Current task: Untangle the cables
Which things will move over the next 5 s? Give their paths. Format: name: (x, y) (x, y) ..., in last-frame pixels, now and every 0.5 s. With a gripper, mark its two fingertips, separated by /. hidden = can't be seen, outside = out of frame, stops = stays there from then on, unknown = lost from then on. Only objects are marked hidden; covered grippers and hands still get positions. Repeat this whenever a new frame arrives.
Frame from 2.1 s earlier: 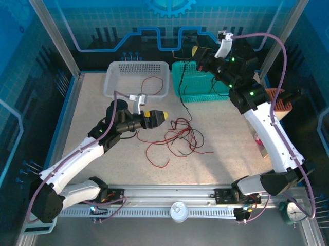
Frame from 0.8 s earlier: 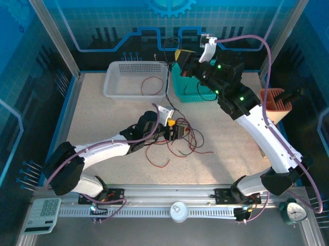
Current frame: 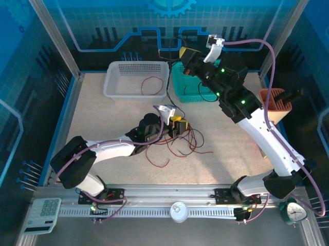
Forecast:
black cable: (171, 77) (172, 76) (172, 76) (170, 77) (169, 77) (168, 77) (168, 76) (169, 76) (180, 88) (176, 96) (138, 97)
black cable: (170, 84) (171, 83) (170, 83) (169, 83) (167, 83) (167, 83) (167, 82) (166, 82) (177, 89) (174, 95) (138, 96)
robot's left gripper: (181, 118)/(187, 122) (185, 119)/(186, 120) (181, 114)/(189, 121) (175, 115)/(183, 125) (180, 115)/(184, 121) (181, 115)/(185, 121) (181, 115)/(183, 118) (181, 117)/(181, 118) (169, 106)/(169, 107) (166, 85)/(166, 85) (175, 73)/(175, 73)
robot's right gripper: (183, 50)/(183, 50) (185, 50)/(186, 50) (186, 50)/(186, 50) (184, 50)/(184, 50) (181, 52)/(181, 52) (181, 52)/(181, 52) (180, 51)/(181, 51) (188, 51)/(188, 51) (200, 80)/(200, 80) (200, 93)/(209, 96) (200, 87)/(211, 89)

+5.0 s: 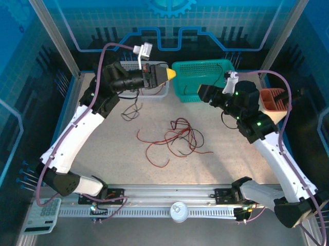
black cable: (138, 97) (142, 102) (145, 108) (156, 117) (168, 127) (171, 128) (172, 129) (172, 130) (172, 131) stops
black cable: (138, 96) (141, 101) (145, 107) (155, 116) (168, 126) (171, 126) (171, 128) (172, 129) (172, 130) stops
robot's left gripper: (175, 73)/(175, 73) (173, 83)/(173, 83) (166, 101)/(166, 101) (164, 110)/(164, 110) (166, 116)/(166, 117) (166, 119)/(166, 119) (167, 121)/(167, 121) (167, 123)/(167, 123) stops
robot's right gripper: (200, 87)/(210, 88) (193, 83)/(203, 83) (190, 83)/(200, 83) (180, 83)/(188, 81) (176, 89)/(182, 85) (171, 94)/(176, 89) (171, 97)/(175, 91) (164, 101)/(167, 93) (164, 105)/(166, 97) (164, 105)/(165, 97) (166, 107)/(166, 105)

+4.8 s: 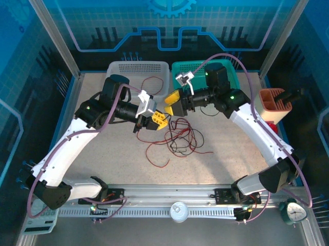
black cable: (173, 134) (172, 130) (171, 117) (175, 107) (174, 106) (172, 108) (171, 109) (170, 113) (167, 116) (165, 117) (164, 118)
black cable: (172, 133) (171, 129) (171, 116) (175, 106) (174, 106) (172, 109) (171, 110) (170, 114) (166, 117) (164, 118) (163, 119)
robot's left gripper: (167, 124)/(167, 124) (169, 118)/(169, 118) (176, 97)/(176, 97) (180, 80)/(180, 80) (181, 78)/(181, 78) (186, 69)/(183, 62) (150, 67)/(154, 67) (159, 82)/(165, 84) (159, 82)/(166, 87) (160, 83)/(166, 87) (162, 84)/(167, 88)
robot's right gripper: (165, 109)/(165, 102) (174, 102)/(174, 102) (179, 94)/(182, 91) (173, 96)/(178, 90) (163, 87)/(168, 82) (162, 82)/(162, 82) (167, 89)/(167, 89) (165, 93)/(165, 92) (158, 101)/(158, 101) (156, 103)/(156, 103) (154, 103)/(154, 103)

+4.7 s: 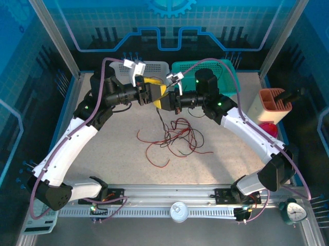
black cable: (164, 118) (164, 118) (163, 118) (164, 117) (162, 113) (163, 112) (163, 110) (170, 94) (182, 86) (196, 91) (205, 97)
black cable: (163, 119) (163, 119) (163, 119) (163, 118) (160, 115) (161, 114) (162, 113) (157, 96) (151, 85) (145, 85) (134, 83)
robot's left gripper: (160, 83)/(166, 87) (163, 84)/(166, 86) (165, 83)/(165, 84) (163, 83)/(163, 83) (159, 82)/(159, 82) (160, 82)/(160, 82) (160, 83)/(160, 83) (135, 70)/(135, 70) (116, 65)/(116, 65) (97, 64)/(97, 64) (85, 61)/(85, 61)
robot's right gripper: (154, 103)/(155, 103) (154, 103)/(154, 103) (154, 103)/(154, 103) (154, 104)/(155, 102) (158, 103)/(162, 98) (162, 91)/(166, 87) (165, 83)/(165, 82) (200, 79)/(200, 79) (221, 80)/(222, 80) (238, 91)/(238, 92) (249, 95)/(249, 95)

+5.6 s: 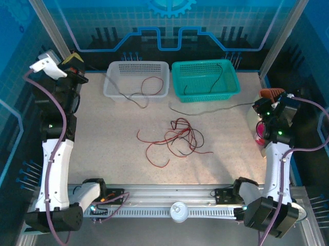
black cable: (213, 110) (223, 100) (220, 92) (215, 85) (205, 80) (196, 76) (192, 77) (198, 83) (200, 84) (201, 85) (202, 87)
black cable: (114, 85) (94, 82) (104, 70) (114, 65) (124, 69) (134, 73) (139, 77) (146, 79) (150, 80) (152, 83) (154, 86)
robot's left gripper: (75, 55)/(75, 55) (73, 46)/(73, 46) (84, 32)/(84, 32) (98, 20)/(98, 20) (109, 23)/(109, 23) (109, 26)/(109, 26) (123, 34)/(123, 34) (130, 38)/(130, 38) (139, 42)/(139, 42) (146, 48)/(146, 48) (147, 51)/(147, 51)
robot's right gripper: (259, 100)/(260, 101) (245, 88)/(245, 89) (238, 73)/(238, 73) (245, 61)/(246, 61) (216, 42)/(217, 42) (210, 21)/(211, 21) (199, 55)/(199, 55) (201, 58)/(215, 63) (207, 60)/(223, 65) (212, 74)/(227, 78) (212, 54)/(230, 60)

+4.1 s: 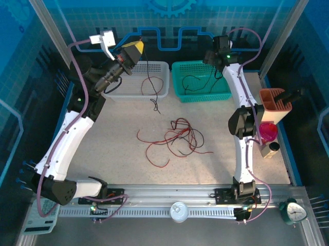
black cable: (200, 84) (201, 85) (202, 87) stops
black cable: (150, 80) (152, 83) (155, 86) (157, 89) (159, 91) (161, 92) (161, 93) (167, 91) (180, 86) (196, 76) (196, 78)
robot's left gripper: (141, 43)/(141, 43) (147, 49)/(147, 49) (147, 51)/(147, 51) (148, 52)/(148, 52) (149, 54)/(149, 54) (151, 54)/(151, 54) (152, 54)/(152, 54) (154, 54)/(154, 54) (152, 55)/(156, 56) (141, 61)/(154, 64) (139, 66)/(152, 68)
robot's right gripper: (209, 59)/(225, 64) (211, 73)/(227, 77) (212, 49)/(230, 55) (200, 71)/(216, 74) (192, 59)/(206, 62) (199, 71)/(210, 74) (183, 89)/(194, 87) (160, 101)/(172, 96) (174, 86)/(175, 86) (198, 56)/(199, 57) (197, 66)/(198, 66)

